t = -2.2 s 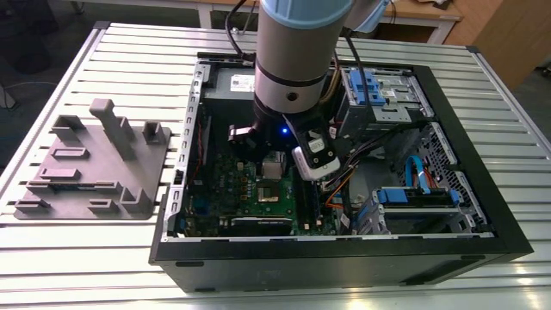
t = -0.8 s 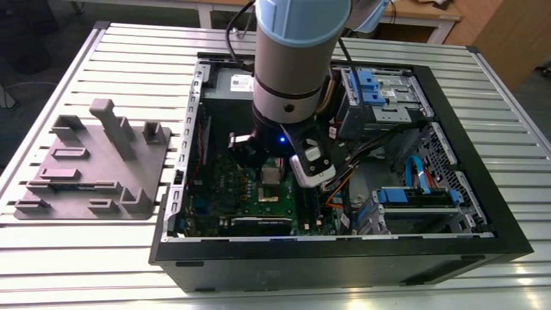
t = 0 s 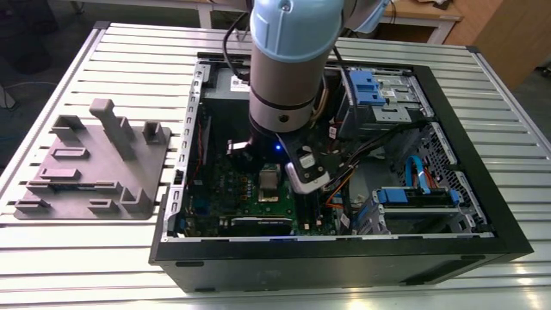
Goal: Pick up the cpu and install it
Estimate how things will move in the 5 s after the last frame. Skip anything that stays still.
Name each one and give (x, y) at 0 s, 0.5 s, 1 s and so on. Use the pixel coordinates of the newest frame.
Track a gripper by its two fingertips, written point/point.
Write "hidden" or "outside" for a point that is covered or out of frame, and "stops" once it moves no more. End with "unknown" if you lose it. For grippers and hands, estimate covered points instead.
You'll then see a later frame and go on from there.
square silver CPU: (269, 179) (269, 182) (269, 184) (269, 188) stops

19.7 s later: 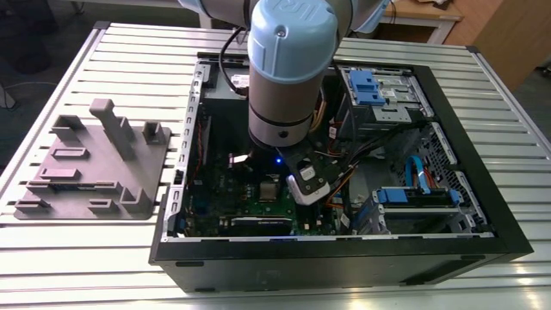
gripper: (283, 196)/(262, 197) (283, 197)/(262, 197) (277, 197)/(267, 198) (273, 197)/(272, 197) (272, 199)/(272, 199) (272, 199)/(272, 199) (272, 199)/(272, 199) (272, 200)/(272, 200) (272, 198)/(272, 198) (273, 194)/(273, 195) (273, 192)/(273, 192)

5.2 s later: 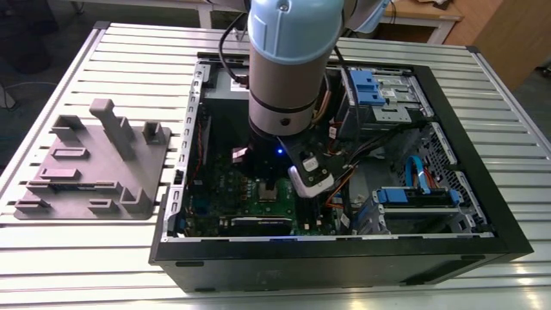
gripper: (273, 192)/(273, 192) (273, 192)/(273, 192) (273, 192)/(273, 192) (273, 192)/(273, 192) (274, 192)/(274, 192) (280, 193)/(280, 193) (287, 190)/(287, 190) (291, 185)/(291, 185) (292, 181)/(292, 181) (292, 179)/(292, 179) (292, 173)/(292, 173)

